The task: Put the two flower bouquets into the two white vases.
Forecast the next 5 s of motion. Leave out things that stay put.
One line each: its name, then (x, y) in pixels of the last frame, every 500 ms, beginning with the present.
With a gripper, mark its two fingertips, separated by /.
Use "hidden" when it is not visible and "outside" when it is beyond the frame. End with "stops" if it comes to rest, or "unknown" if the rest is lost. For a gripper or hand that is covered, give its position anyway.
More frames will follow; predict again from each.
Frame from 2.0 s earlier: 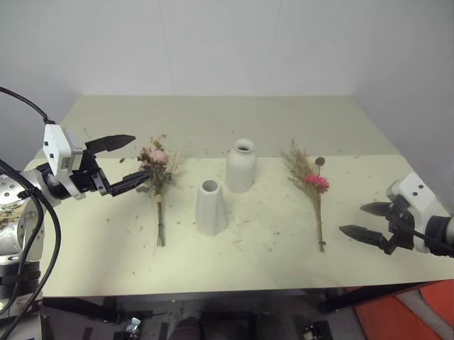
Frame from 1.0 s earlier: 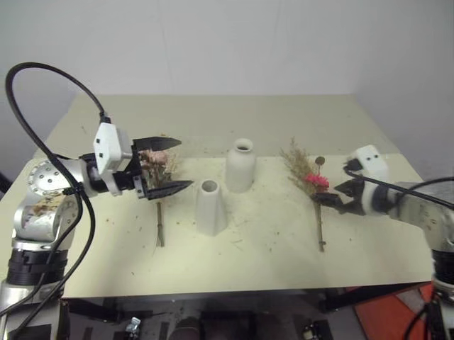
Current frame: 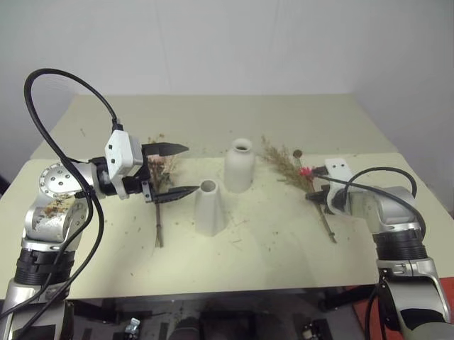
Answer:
dried bouquet with magenta flower: (297, 179) (314, 42) (288, 25) (262, 47) (251, 63) (243, 86) (245, 97) (248, 100) (254, 101) stops
dried bouquet with pale pink roses: (156, 182) (151, 183) (151, 183) (150, 183) (150, 183) (150, 183) (150, 183) (152, 183) (157, 181) (157, 181) (120, 101)
left gripper: (189, 149)/(199, 187) (158, 137)/(175, 172) (145, 147)/(164, 180) (143, 147)/(164, 180) (145, 149)/(165, 181) (147, 149)/(166, 181) (141, 157)/(162, 187) (148, 191)/(160, 183) (157, 201)/(177, 205) (155, 196)/(162, 198) (126, 134)/(134, 135)
right gripper: (306, 196)/(312, 193) (306, 71)/(311, 72) (273, 46)/(279, 48) (250, 74)/(255, 76) (240, 99)/(246, 100) (228, 121)/(246, 119) (234, 152)/(258, 137) (291, 180)/(310, 159) (285, 182)/(300, 153) (285, 192)/(302, 164) (303, 208)/(313, 174)

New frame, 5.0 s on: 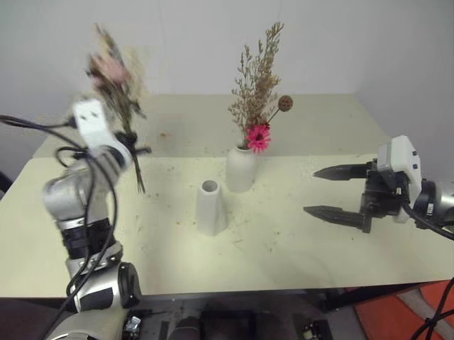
dried bouquet with pale pink roses: (120, 101) (122, 55) (157, 50) (186, 54) (194, 64) (200, 74) (204, 83) (216, 94) (221, 105) (214, 125) (209, 130)
left gripper: (126, 134)/(134, 135) (141, 101)/(149, 99) (178, 92)/(184, 91) (204, 95)/(211, 95) (209, 106)/(214, 107) (213, 124)/(218, 125) (216, 138)/(221, 140) (221, 152)/(226, 156) (216, 158)/(224, 165) (197, 158)/(211, 177) (156, 162)/(165, 189)
right gripper: (303, 208)/(313, 174) (306, 217)/(319, 185) (306, 225)/(323, 194) (307, 227)/(326, 198) (310, 221)/(331, 191) (309, 217)/(329, 188) (307, 214)/(328, 185) (307, 213)/(326, 185) (308, 218)/(325, 188) (312, 225)/(327, 192) (321, 225)/(336, 193)

